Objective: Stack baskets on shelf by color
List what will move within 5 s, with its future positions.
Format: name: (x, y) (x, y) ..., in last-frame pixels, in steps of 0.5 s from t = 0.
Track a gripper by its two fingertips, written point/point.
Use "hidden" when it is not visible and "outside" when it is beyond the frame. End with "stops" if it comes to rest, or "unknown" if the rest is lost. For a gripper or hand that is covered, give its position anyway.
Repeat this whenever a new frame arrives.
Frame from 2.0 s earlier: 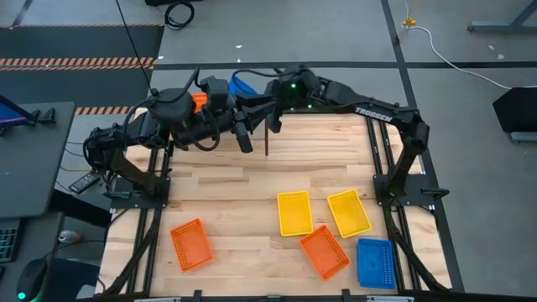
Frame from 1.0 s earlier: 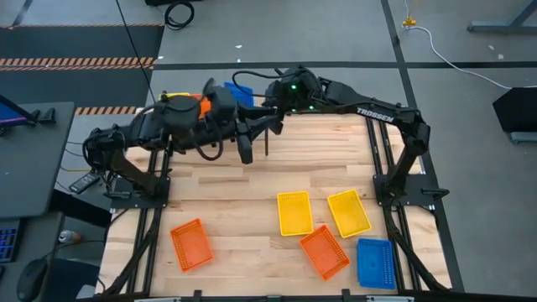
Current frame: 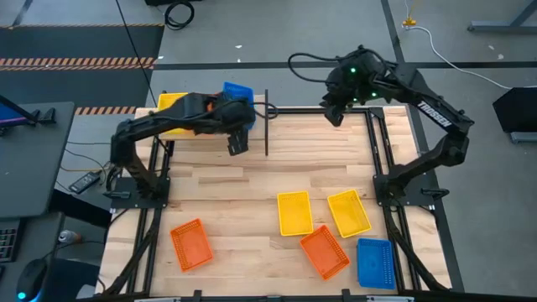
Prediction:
robot's left gripper: (238, 114)/(244, 131) (233, 111)/(237, 127) (232, 108)/(233, 124) (234, 117)/(233, 132) (233, 123)/(233, 130) (236, 124)/(236, 125) (240, 120)/(240, 121) (239, 120)/(240, 122) (243, 120)/(245, 125) (246, 123)/(249, 131) (248, 128)/(253, 137)

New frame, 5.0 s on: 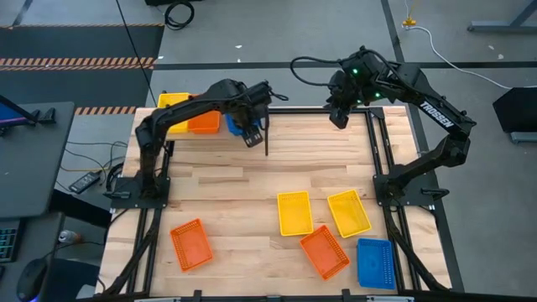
robot's left gripper: (248, 128)/(253, 137) (249, 134)/(250, 137) (249, 133)/(249, 134) (248, 131)/(248, 132) (248, 127)/(248, 131) (242, 121)/(242, 127) (225, 119)/(227, 125) (207, 123)/(209, 129) (204, 127)/(205, 133) (202, 126)/(204, 138) (209, 134)/(210, 142)

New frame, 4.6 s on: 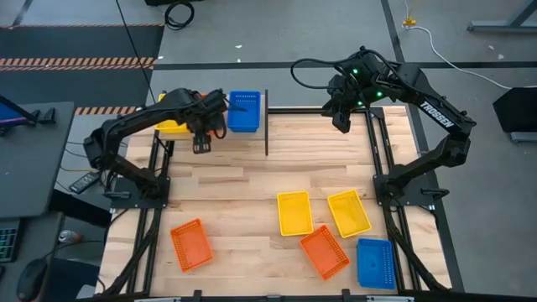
robot's left gripper: (205, 127)/(206, 139) (210, 134)/(210, 142) (216, 133)/(215, 137) (218, 133)/(218, 134) (222, 130)/(222, 130) (221, 130)/(221, 132) (221, 121)/(222, 126) (215, 127)/(215, 132) (204, 130)/(204, 135) (200, 139)/(200, 142) (215, 144)/(215, 145)
robot's right gripper: (321, 116)/(323, 110) (321, 115)/(323, 110) (321, 116)/(323, 110) (321, 116)/(323, 110) (321, 115)/(323, 110) (321, 115)/(323, 110) (321, 115)/(323, 110) (322, 116)/(323, 110) (324, 118)/(325, 113) (322, 118)/(324, 114) (315, 163)/(316, 159)

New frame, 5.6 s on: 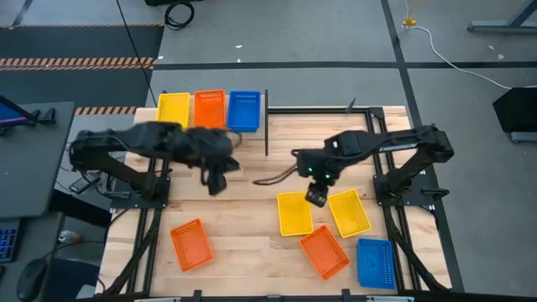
yellow plastic basket: (295, 213) (295, 213) (295, 213) (295, 213) (292, 207) (275, 184) (244, 150) (213, 121) (187, 99) (176, 94) (169, 92)
robot's left gripper: (239, 164)/(239, 168) (282, 193)/(283, 201) (296, 220)/(296, 229) (292, 229)/(292, 238) (282, 229)/(282, 230) (270, 208)/(270, 208) (232, 174)/(232, 174) (206, 140)/(207, 141) (182, 120)/(182, 121) (171, 114)/(171, 115) (167, 115)/(167, 115)
robot's right gripper: (313, 195)/(316, 188) (341, 189)/(348, 182) (354, 194)/(360, 187) (354, 193)/(359, 186) (352, 190)/(358, 183) (349, 183)/(354, 175) (343, 173)/(349, 166) (342, 166)/(348, 159) (340, 164)/(347, 157) (339, 163)/(345, 155) (338, 161)/(344, 153)

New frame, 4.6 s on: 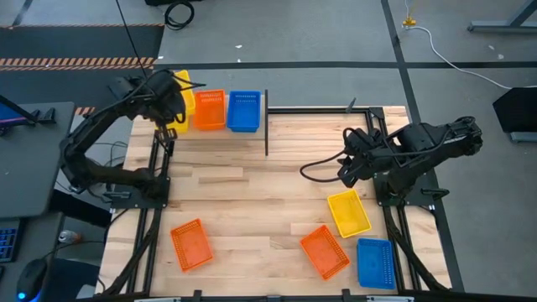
yellow plastic basket: (175, 94) (168, 91) (166, 91) (172, 113) stops
robot's left gripper: (171, 116)/(171, 117) (164, 112)/(164, 113) (160, 112)/(160, 112) (161, 127)/(161, 128) (163, 124)/(163, 127) (164, 121)/(165, 128) (158, 119)/(162, 130) (180, 133)/(184, 142) (220, 144)/(222, 150) (264, 165)/(267, 172) (279, 152)/(283, 159)
robot's right gripper: (338, 161)/(345, 154) (338, 161)/(344, 153) (338, 160)/(344, 152) (338, 162)/(344, 154) (338, 161)/(344, 153) (338, 161)/(344, 153) (341, 160)/(347, 152) (334, 165)/(339, 156) (342, 202)/(344, 193) (351, 219)/(355, 211) (342, 215)/(348, 210)

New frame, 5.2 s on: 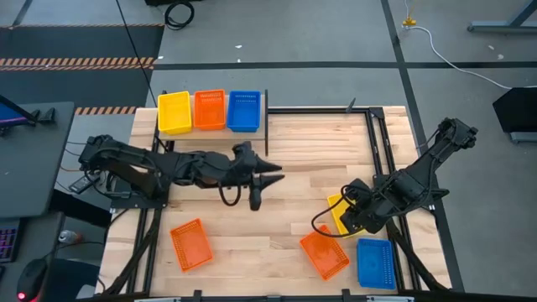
robot's left gripper: (283, 168)/(285, 176) (280, 193)/(280, 201) (267, 202)/(269, 209) (240, 237)/(242, 243) (199, 253)/(201, 260) (192, 253)/(197, 264) (193, 258)/(198, 269) (188, 263)/(194, 274) (194, 263)/(200, 274) stops
robot's right gripper: (344, 218)/(350, 213) (357, 255)/(360, 247) (370, 268)/(373, 259) (360, 269)/(362, 260) (351, 259)/(353, 249) (336, 249)/(339, 241) (323, 231)/(326, 224) (317, 215)/(320, 208) (316, 212)/(319, 206) stops

